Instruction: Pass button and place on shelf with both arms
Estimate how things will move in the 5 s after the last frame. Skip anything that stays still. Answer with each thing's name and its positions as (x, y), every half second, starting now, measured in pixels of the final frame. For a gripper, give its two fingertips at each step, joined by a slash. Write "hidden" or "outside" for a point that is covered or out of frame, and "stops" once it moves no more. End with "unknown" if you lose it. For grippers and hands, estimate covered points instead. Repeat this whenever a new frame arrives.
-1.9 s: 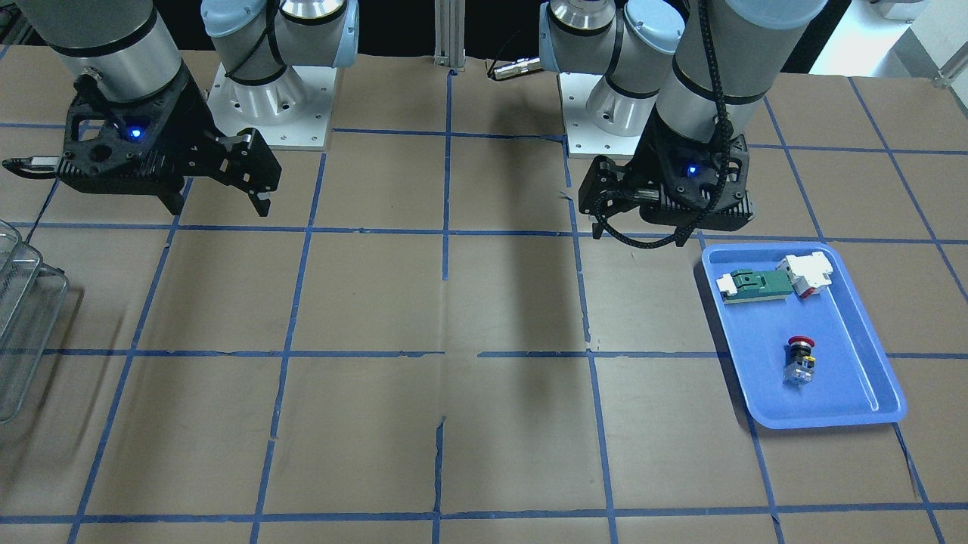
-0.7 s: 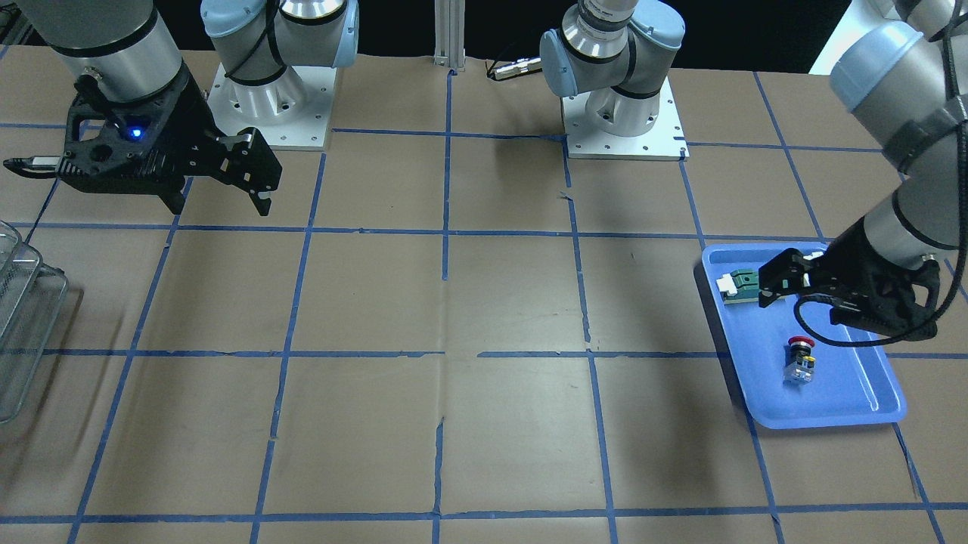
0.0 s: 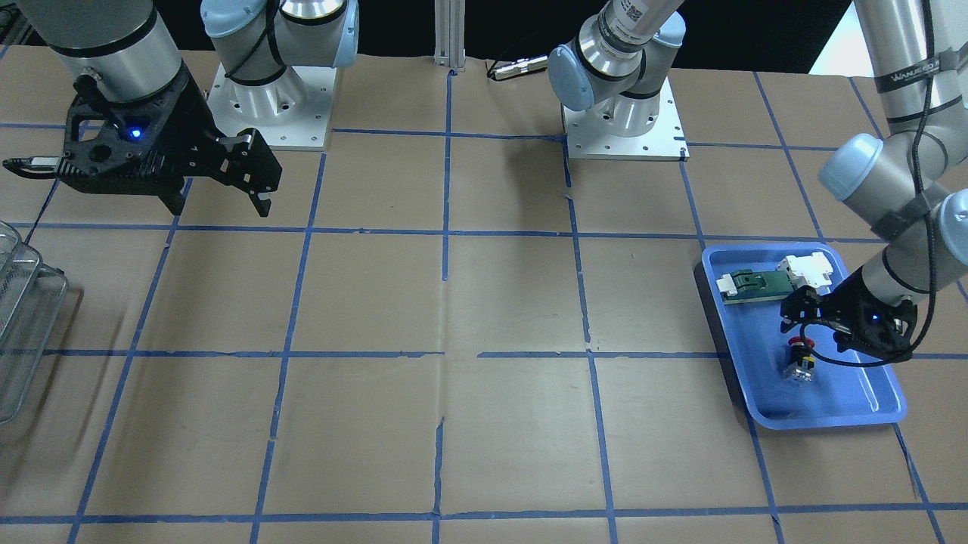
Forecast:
red-capped push button: (800, 360) (797, 365) (786, 366) (760, 359) (710, 349) (541, 321) (450, 265) (359, 209) (313, 180) (303, 174) (299, 171)
robot's left gripper: (836, 347)/(783, 330) (821, 362)/(774, 346) (811, 362)/(791, 355) (808, 374)/(789, 361) (721, 364)/(705, 346) (551, 342)/(542, 321) (419, 273)/(418, 251) (341, 218)/(344, 197) (309, 202)/(313, 181) (300, 196)/(303, 173) (297, 195)/(300, 173)
robot's right gripper: (264, 209)/(184, 208) (264, 208)/(186, 206) (264, 206)/(185, 205) (258, 204)/(178, 203) (214, 205)/(133, 222) (212, 196)/(139, 240) (244, 180)/(183, 240) (241, 150)/(202, 217) (237, 130)/(217, 190) (257, 105)/(242, 160) (271, 98)/(251, 156)

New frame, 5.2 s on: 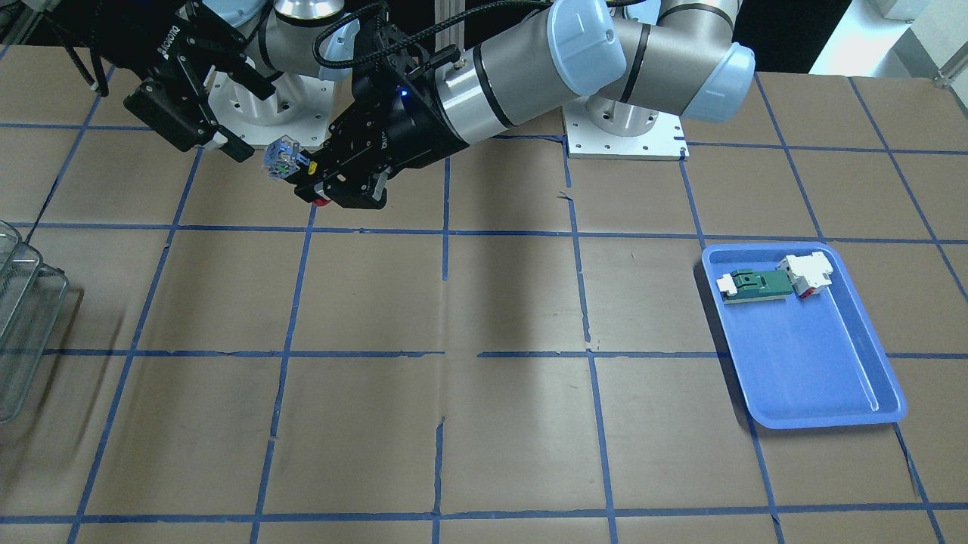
red-capped push button: (296, 169) (295, 155) (293, 140) (292, 126) (294, 125) (296, 125) (296, 124) (283, 132) (191, 202) hidden hidden
robot's left gripper: (296, 193)/(298, 170) (289, 169)/(292, 148) (291, 156)/(294, 135) (291, 151)/(295, 130) (294, 152)/(297, 132) (294, 150)/(297, 130) (294, 147)/(298, 121) (313, 164)/(317, 108) (416, 217)/(395, 158) (570, 245)/(525, 192) (654, 245)/(596, 201)
robot's right gripper: (274, 93)/(253, 150) (280, 92)/(258, 150) (281, 89)/(259, 148) (287, 87)/(264, 145) (291, 84)/(270, 135) (292, 102)/(284, 124) (292, 102)/(283, 124) (284, 110)/(275, 131) (176, 182)/(163, 203) outside outside

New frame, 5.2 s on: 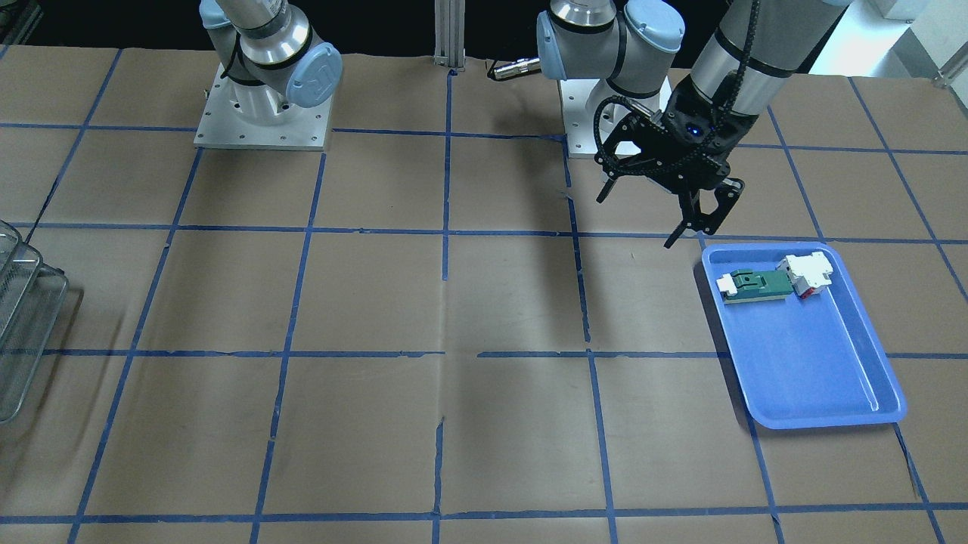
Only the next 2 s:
robot's left gripper: (668, 243)/(605, 206) (695, 227)/(628, 205) (690, 217)/(624, 203) (694, 207)/(628, 201) (703, 206)/(636, 205)
robot's right gripper: outside outside outside (131, 238)/(65, 289) (240, 222)/(161, 256)

